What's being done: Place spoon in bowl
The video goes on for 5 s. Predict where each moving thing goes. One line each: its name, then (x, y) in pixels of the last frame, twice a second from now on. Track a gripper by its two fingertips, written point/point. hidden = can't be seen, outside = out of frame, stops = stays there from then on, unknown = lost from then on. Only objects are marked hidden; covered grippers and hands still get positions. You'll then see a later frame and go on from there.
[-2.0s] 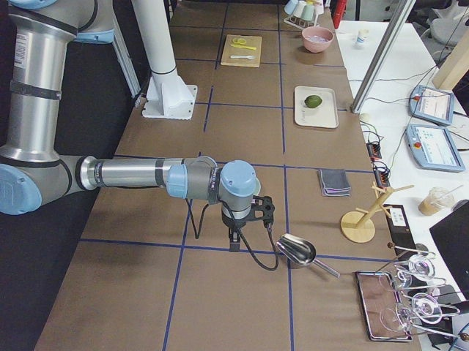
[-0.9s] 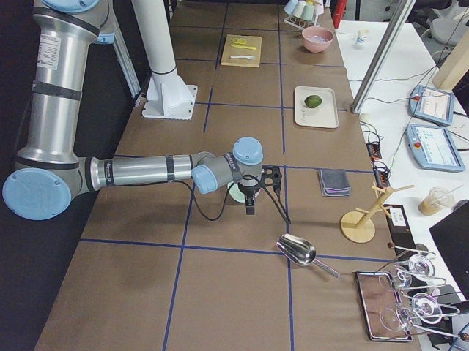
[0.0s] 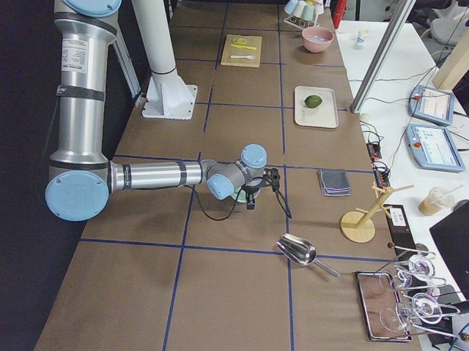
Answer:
light green bowl: (245, 189) (247, 186) (252, 161) (259, 118) (253, 101) (249, 98) stops
left gripper: (251, 209)/(251, 202) (250, 203)/(250, 198) (251, 175)/(251, 171) (254, 127)/(256, 125) (247, 109)/(249, 107) (245, 106)/(248, 103) (249, 108)/(252, 104) (269, 126)/(271, 123) (283, 173)/(282, 169) (281, 205)/(279, 200) (266, 224)/(265, 219)

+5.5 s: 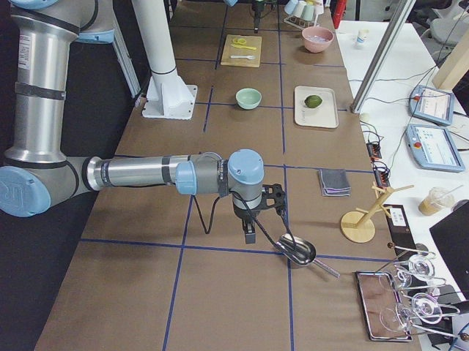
white spoon: (243, 57) (243, 57) (243, 57) (243, 57) (243, 57) (243, 57) (244, 60) (248, 66) (251, 73) (246, 83) (241, 93)
right gripper: (256, 33)/(256, 30) (251, 42)/(251, 39) (247, 50)/(247, 48) (243, 59)/(243, 56) (242, 59)/(242, 56) (242, 59)/(242, 56) (243, 62)/(243, 59) (247, 68)/(247, 66) (250, 75)/(250, 72) (246, 84)/(246, 81) (242, 94)/(242, 91)

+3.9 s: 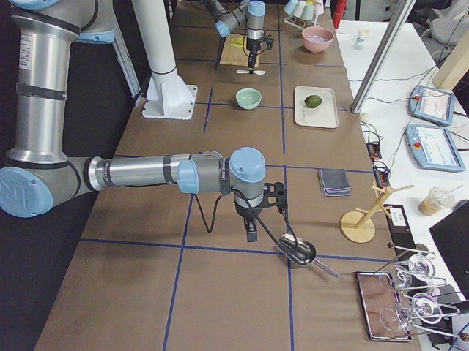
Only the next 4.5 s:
white spoon: (251, 72) (247, 81) (242, 91) (239, 97) stops
left gripper: (252, 241)/(251, 237) (252, 242)/(251, 237) (252, 242)/(251, 238) (251, 243)/(250, 239) (249, 244)/(249, 240) (248, 245)/(247, 241) (247, 249)/(246, 245) stops
right gripper: (251, 74)/(251, 71) (246, 83)/(247, 80) (242, 92)/(243, 89) (242, 95)/(243, 92) (250, 88)/(250, 85) (257, 81)/(258, 78) (263, 59)/(263, 56) outside outside outside

